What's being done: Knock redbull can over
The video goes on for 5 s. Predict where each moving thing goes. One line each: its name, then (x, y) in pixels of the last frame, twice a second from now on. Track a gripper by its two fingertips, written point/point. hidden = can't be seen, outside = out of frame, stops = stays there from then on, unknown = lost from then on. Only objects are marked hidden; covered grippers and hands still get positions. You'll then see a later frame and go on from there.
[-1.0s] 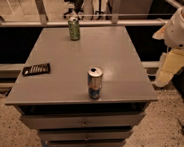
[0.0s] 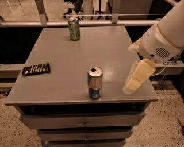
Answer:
blue and silver Red Bull can: (95, 82) (95, 82) (95, 82) (93, 77) (93, 69) (95, 62) (100, 59) (105, 57) (111, 55) (116, 56) (117, 56)
robot gripper: (127, 91)/(129, 48) (108, 97)/(117, 56) (92, 101)/(104, 64) (87, 87)/(102, 56) (82, 71)/(100, 45) (82, 62)/(100, 38) (87, 67)/(104, 43) (92, 71)/(108, 48) (97, 74)/(113, 50) (105, 74)/(120, 50) (112, 72)/(127, 48)

